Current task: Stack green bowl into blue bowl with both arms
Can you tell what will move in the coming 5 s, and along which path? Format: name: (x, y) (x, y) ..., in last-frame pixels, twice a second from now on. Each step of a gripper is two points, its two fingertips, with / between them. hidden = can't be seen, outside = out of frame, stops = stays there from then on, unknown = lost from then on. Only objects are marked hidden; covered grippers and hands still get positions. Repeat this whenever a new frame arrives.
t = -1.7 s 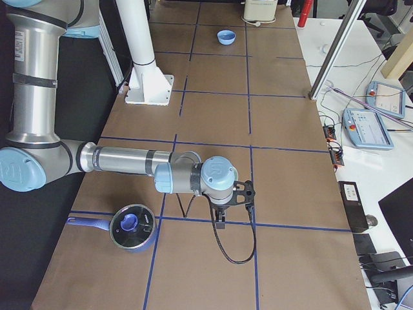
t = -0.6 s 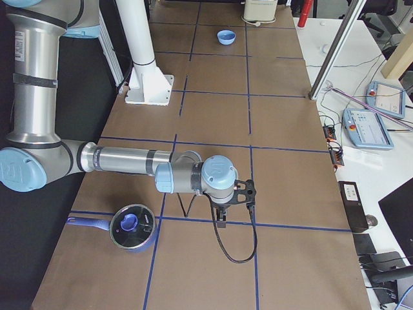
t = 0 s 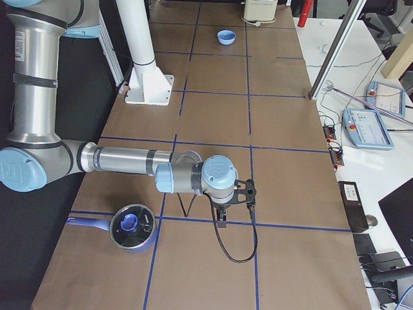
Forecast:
blue bowl: (226, 37) (226, 37) (226, 37) (226, 37) (226, 37) (226, 38) (229, 38) (232, 38) (233, 46) (226, 72) (221, 83)
robot's left gripper: outside outside outside/(231, 3) (228, 15)/(228, 19) (226, 28)/(226, 33) (225, 34)/(225, 37) (224, 36)/(225, 37) (226, 36)/(226, 36) (232, 45)/(232, 45) (220, 72)/(220, 72) (215, 81)/(215, 81)
robot's right gripper: (223, 197)/(223, 221) (224, 195)/(224, 219) (230, 188)/(232, 212) (232, 186)/(234, 210) (232, 188)/(233, 211) (232, 187)/(234, 211) (233, 187)/(235, 210) (233, 186)/(235, 210) (231, 188)/(233, 212) stops

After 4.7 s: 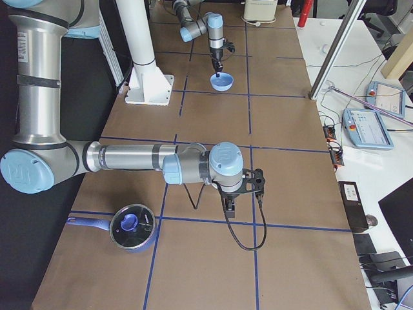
green bowl: (223, 177) (223, 177) (223, 177) (223, 177) (223, 177) (223, 177) (223, 177) (227, 167) (235, 142) (234, 114) (229, 84)
robot's left gripper: (217, 78)/(217, 79) (215, 82)/(215, 82) (216, 80)/(217, 82) (221, 62)/(225, 68) (222, 40)/(226, 47) (224, 32)/(226, 38) (224, 30)/(227, 36) (224, 29)/(227, 36) (229, 20)/(228, 28) (235, 7)/(232, 15) (238, 3)/(235, 10)
robot's right gripper: (232, 188)/(232, 212) (232, 188)/(231, 212) (231, 188)/(231, 211) (231, 184)/(231, 207) (224, 176)/(222, 196) (220, 181)/(217, 199) (221, 184)/(219, 197) (224, 178)/(224, 179) (241, 131)/(241, 132) (240, 91)/(240, 92) (227, 83)/(227, 84)

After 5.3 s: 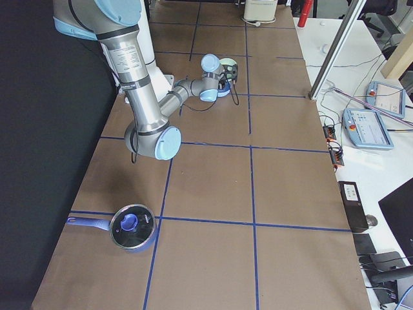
green bowl: (226, 67) (224, 74) (222, 80) (220, 85) hidden hidden (220, 86) stops
robot's left gripper: (240, 3)/(237, 11) (241, 3)/(238, 10) (241, 1)/(239, 8) outside/(239, 7) outside outside/(231, 1) outside/(227, 2) stops
robot's right gripper: (223, 82)/(223, 83) (221, 87)/(221, 88) (222, 82)/(221, 92) (226, 79)/(224, 94) (237, 98)/(239, 113) (238, 140)/(243, 157) (228, 175)/(230, 194) (225, 193)/(225, 216) (221, 193)/(220, 216) stops

